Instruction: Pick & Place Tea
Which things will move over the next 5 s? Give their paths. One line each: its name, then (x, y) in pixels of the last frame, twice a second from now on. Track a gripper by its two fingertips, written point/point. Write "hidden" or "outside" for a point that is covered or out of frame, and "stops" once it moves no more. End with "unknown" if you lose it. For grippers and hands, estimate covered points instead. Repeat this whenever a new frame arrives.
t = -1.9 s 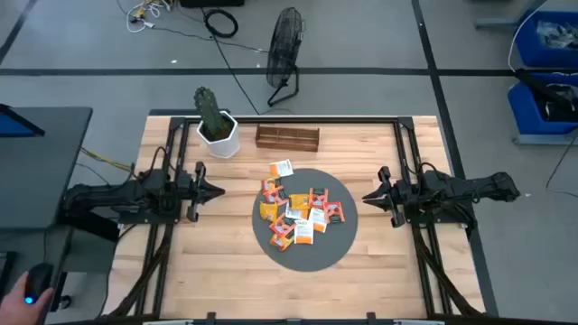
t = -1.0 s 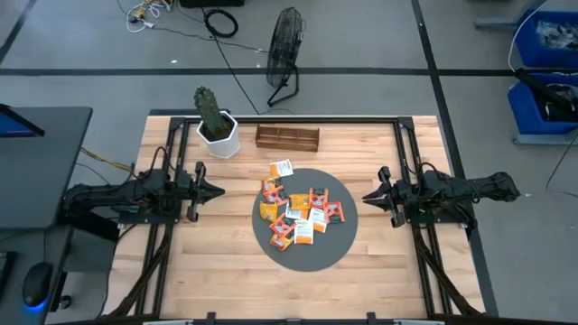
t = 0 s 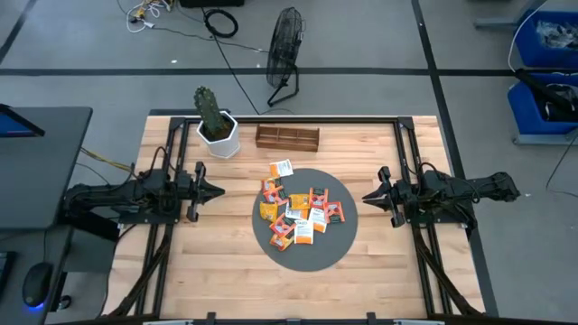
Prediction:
robot's left gripper: (226, 192)/(225, 193) (226, 191)/(225, 192) (226, 189)/(225, 190) (208, 168)/(207, 169) (203, 162)/(203, 163) (222, 161)/(222, 163) (237, 167)/(238, 168) stops
robot's right gripper: (363, 202)/(362, 199) (374, 185)/(373, 182) (373, 166)/(373, 163) (354, 146)/(354, 144) (351, 128)/(352, 127) (341, 112)/(342, 111) (328, 142)/(330, 137) (325, 131)/(331, 126) (328, 155)/(330, 149) (337, 205)/(335, 193) (332, 214)/(329, 202)

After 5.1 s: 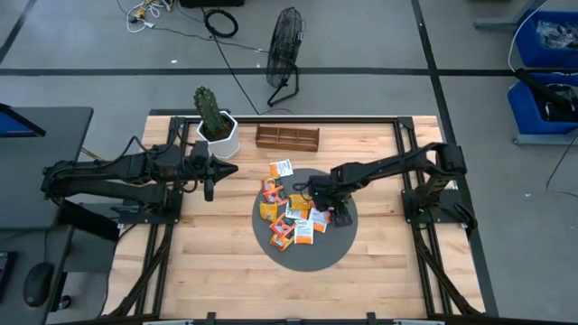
red tea packet: (334, 212) hidden (332, 212) (329, 211) (319, 199) (295, 166) (292, 153) (288, 139) (284, 128) stops
robot's left gripper: (239, 168)/(239, 169) (239, 168)/(239, 169) (238, 168)/(239, 169) (238, 168)/(239, 169) (238, 169)/(239, 171) (238, 151)/(238, 152) (248, 144)/(250, 151) (266, 137)/(271, 152) (271, 133)/(276, 145) stops
robot's right gripper: (333, 215)/(331, 204) (328, 212)/(326, 201) (331, 211)/(329, 201) (329, 209)/(329, 208) (325, 200)/(325, 200) (297, 141)/(297, 141) (294, 119)/(294, 119) stops

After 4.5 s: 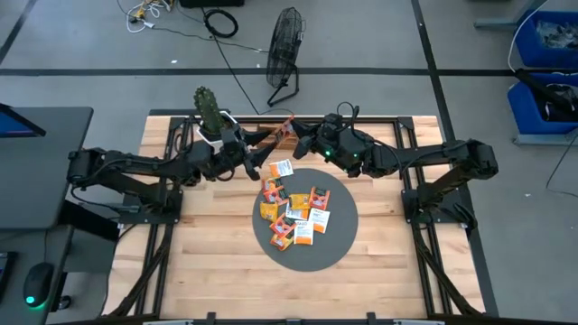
robot's left gripper: (272, 132)/(277, 143) (272, 131)/(277, 143) (286, 128)/(292, 141) (287, 133)/(291, 140) (284, 135)/(285, 137) (283, 137)/(284, 137) (276, 133)/(276, 134) (278, 126)/(278, 126) (271, 129)/(271, 129) stops
robot's right gripper: (292, 121)/(292, 121) (292, 121)/(292, 121) (292, 121)/(292, 121) (293, 121)/(293, 121) (294, 121)/(294, 121) (288, 125)/(290, 124) (311, 139)/(317, 129) (315, 153)/(317, 150) (310, 159)/(310, 159) (304, 165)/(304, 165) (303, 164)/(303, 164)

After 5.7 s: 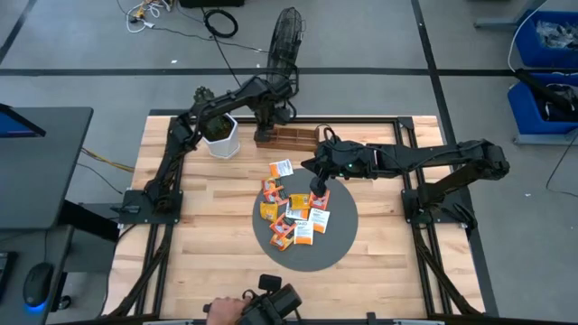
robot's left gripper: (268, 129)/(268, 129) (269, 129)/(269, 129) (270, 124)/(269, 129) (267, 114)/(267, 123) (275, 116)/(277, 124) (294, 139)/(295, 142) (293, 171)/(293, 172) (288, 180)/(288, 180) stops
robot's right gripper: (302, 164)/(302, 164) (302, 164)/(302, 164) (302, 164)/(302, 164) (302, 164)/(302, 164) (317, 165)/(317, 165) (328, 180)/(328, 179) (326, 198)/(329, 189) (326, 198)/(331, 187) (323, 199)/(327, 189) (323, 197)/(325, 191) (319, 188)/(320, 188)

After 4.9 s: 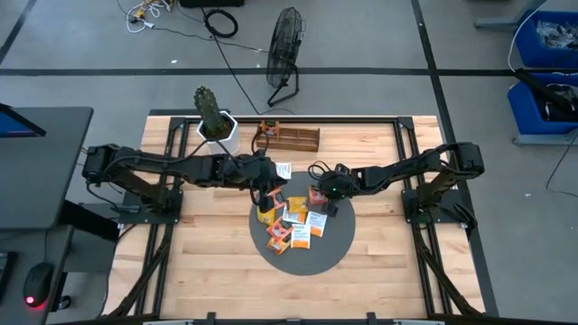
red tea packet: (317, 194) (307, 189) (298, 184) (288, 180) (287, 178) (286, 177) (288, 176) (297, 173) (305, 167) stops
robot's left gripper: (287, 181)/(287, 182) (289, 172)/(290, 173) (287, 165)/(292, 168) (285, 160)/(290, 163) (281, 165)/(286, 168) (283, 167)/(284, 168) (285, 167)/(285, 167) (297, 161)/(297, 161) (300, 160)/(300, 160) (300, 160)/(300, 160) (297, 148)/(297, 152)
robot's right gripper: (321, 191)/(321, 191) (303, 174)/(303, 174) (296, 168)/(296, 168) (295, 172)/(295, 172) (293, 170)/(293, 170) (292, 170)/(292, 170) (298, 174)/(299, 166) (310, 173)/(316, 160) (306, 177)/(309, 167) (307, 175)/(307, 174) (309, 176)/(309, 176)

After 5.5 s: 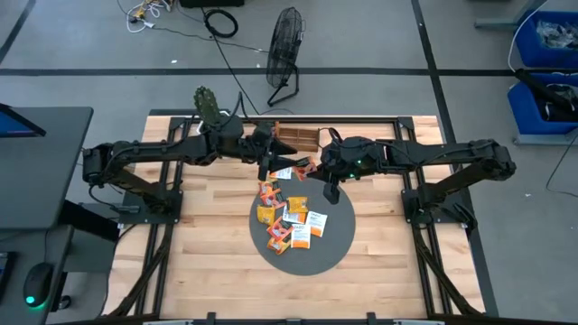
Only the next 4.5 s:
red tea packet: (305, 168) (304, 167) (303, 166) (304, 165) (295, 149) (284, 136) (275, 133) (272, 134) (269, 136) (268, 137)
robot's left gripper: (297, 152)/(297, 163) (297, 155)/(297, 163) (297, 158)/(297, 161) (298, 161)/(298, 161) (292, 145)/(292, 145) (293, 136)/(293, 136) (281, 127)/(281, 127) (274, 126)/(274, 126) stops
robot's right gripper: (308, 175)/(308, 175) (306, 173)/(306, 173) (305, 173)/(305, 173) (306, 179)/(306, 174) (322, 174)/(323, 166) (324, 170)/(324, 169) (323, 170)/(323, 170) (316, 174)/(316, 174) stops

